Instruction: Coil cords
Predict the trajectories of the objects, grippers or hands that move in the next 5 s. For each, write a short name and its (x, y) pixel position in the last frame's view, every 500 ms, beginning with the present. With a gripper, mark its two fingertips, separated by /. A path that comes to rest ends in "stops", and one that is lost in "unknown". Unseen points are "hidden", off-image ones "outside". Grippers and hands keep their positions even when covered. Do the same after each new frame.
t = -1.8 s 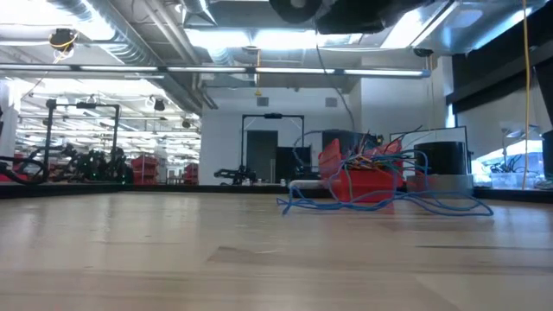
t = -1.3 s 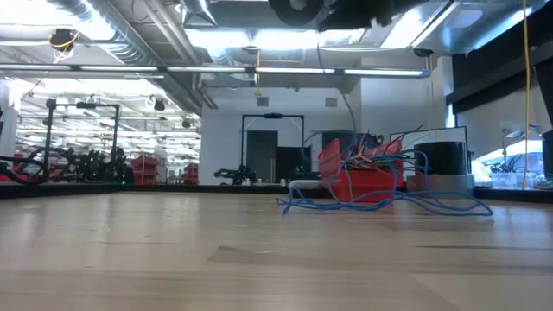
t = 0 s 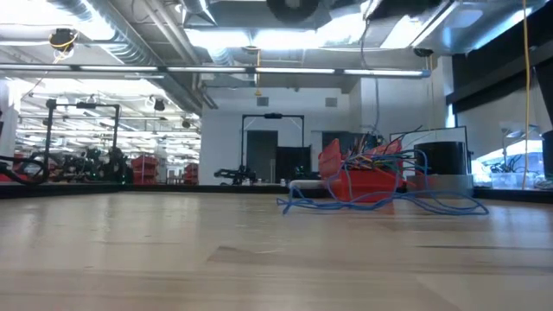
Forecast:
black wire spool: (292, 3) (292, 8) (288, 7) (252, 40) (251, 41) (274, 35) (288, 23) (289, 21) (288, 12) (269, 10) (266, 35)
robot's left gripper: outside (277, 6)/(277, 6) outside (241, 24)/(241, 25) (237, 27)/(237, 27) (266, 21)/(266, 21) (273, 10)/(274, 10) (273, 12)/(273, 12) outside outside (254, 21)/(255, 21)
robot's right gripper: (366, 23)/(366, 23) (334, 21)/(334, 21) (390, 55)/(390, 54) outside (385, 35)/(386, 39) (332, 47)/(337, 48) (310, 45)/(315, 46) (311, 24)/(312, 24) (312, 68)/(312, 68) (366, 39)/(366, 39) outside

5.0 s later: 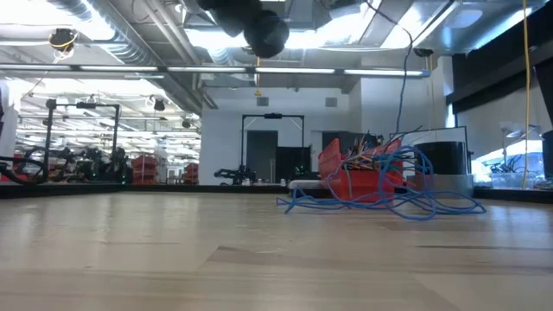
black wire spool: (266, 35) (264, 39) (268, 27) (269, 23) (269, 24) (270, 26) (274, 20) (280, 2) (271, 24) (267, 31) (257, 10)
blue cord: (391, 178) (385, 181) (383, 181) (382, 181) (382, 181) (383, 181) (384, 183) stops
robot's left gripper: (254, 21)/(255, 21) (253, 26)/(253, 27) (256, 13)/(256, 13) (256, 10)/(256, 11) (256, 10)/(257, 10) (260, 10)/(260, 11) (260, 15)/(260, 15) outside (255, 1)/(255, 1) (254, 24)/(255, 25) outside
robot's right gripper: outside (319, 115)/(319, 115) (335, 139)/(335, 139) (330, 61)/(326, 72) (283, 66)/(288, 70) (288, 69)/(288, 69) (276, 14)/(276, 14) (319, 94)/(319, 93) (342, 17)/(342, 17) (291, 28)/(290, 28) (352, 119)/(352, 119)

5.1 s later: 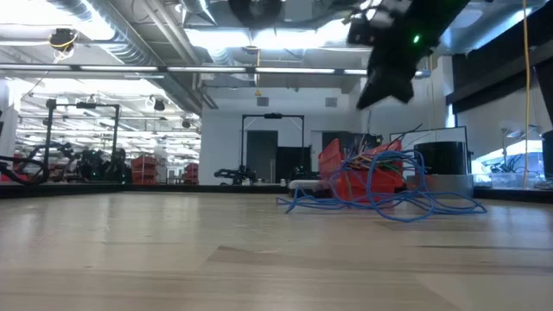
black wire spool: (255, 7) (244, 47) (252, 36) (250, 21) (245, 37) (248, 50) (253, 46) (260, 41) (273, 34) (282, 26) (262, 15)
robot's left gripper: outside (232, 34)/(232, 35) (240, 29)/(240, 29) outside (237, 26)/(237, 26) (234, 40)/(234, 40) (239, 36)/(239, 36) (245, 32)/(245, 32) (244, 35)/(244, 35) (271, 20)/(271, 20) outside
robot's right gripper: (359, 109)/(359, 108) (354, 0)/outside (318, 34)/(317, 34) (399, 129)/(399, 128) (395, 105)/(397, 104) (370, 95)/(367, 98) (304, 69)/(305, 68) (282, 68)/(285, 66) (289, 38)/(289, 38) (274, 24)/(274, 24) (325, 67)/(325, 66)

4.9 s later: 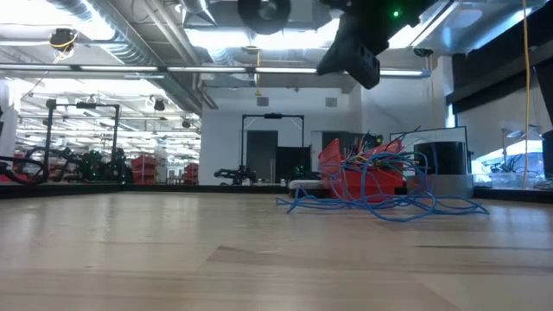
black wire spool: (264, 11) (250, 41) (244, 51) (239, 60) (238, 55) (242, 30) (232, 43) (214, 81) (204, 95) (195, 107) (204, 115)
robot's left gripper: outside (236, 30)/(237, 30) (249, 13)/(249, 13) (229, 29)/(229, 29) (223, 58)/(223, 58) (234, 20)/(234, 20) (216, 31)/(216, 32) (203, 72)/(203, 72) (197, 80)/(197, 80) (186, 94)/(186, 94) (188, 99)/(188, 100)
robot's right gripper: (319, 72)/(319, 72) (305, 3)/(305, 3) (317, 101)/(317, 101) (342, 21)/(343, 21) outside (341, 87)/(341, 87) (386, 43)/(386, 43) outside outside outside (367, 36)/(360, 43)

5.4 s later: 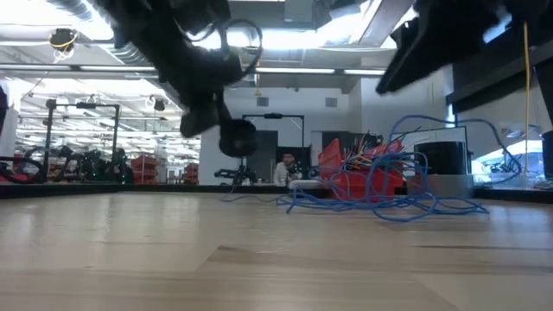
black wire spool: (238, 138) (242, 182) (240, 188) stops
robot's left gripper: (228, 122)/(228, 122) (233, 169)/(232, 172) (226, 122)/(224, 133) (193, 80)/(190, 79) (175, 82)/(173, 79) (158, 88)/(155, 83) (149, 75)/(143, 69) stops
robot's right gripper: (384, 88)/(376, 90) (389, 113)/(381, 113) (380, 103)/(373, 102) (392, 73)/(389, 75) (420, 58)/(415, 68) (431, 69)/(431, 69) (439, 66)/(439, 67) (435, 70)/(435, 71) stops

